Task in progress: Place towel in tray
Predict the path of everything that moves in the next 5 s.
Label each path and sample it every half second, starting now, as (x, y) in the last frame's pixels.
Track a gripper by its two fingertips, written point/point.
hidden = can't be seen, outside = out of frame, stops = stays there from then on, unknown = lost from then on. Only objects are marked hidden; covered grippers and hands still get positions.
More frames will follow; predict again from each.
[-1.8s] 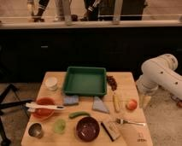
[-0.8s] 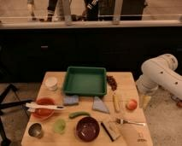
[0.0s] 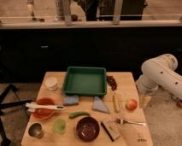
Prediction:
robot's right gripper: (141, 107)/(135, 86) (140, 108)/(131, 87) (136, 110)/(119, 93) (135, 110)/(117, 95) (123, 110)/(105, 97) (113, 110)/(97, 98) (108, 111)/(93, 99) (108, 112)/(92, 102) (109, 114)/(93, 104) (107, 112)/(91, 103) (107, 113)/(91, 105)

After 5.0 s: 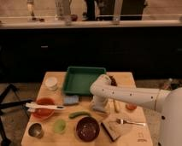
blue-gray triangular folded towel: (100, 106) (99, 106) (98, 106) (99, 106) (98, 102) (97, 96) (91, 85) (87, 79) (86, 79) (89, 81) (90, 82)
robot's right gripper: (107, 113)/(91, 105) (106, 114)/(92, 107) (100, 112)/(96, 110) (98, 111)/(97, 110) (98, 107)/(97, 106) (95, 99)/(94, 99) (88, 88)/(87, 87) (82, 81)/(81, 80) (84, 83)/(83, 82) (88, 84)/(87, 84) (89, 85)/(87, 84)

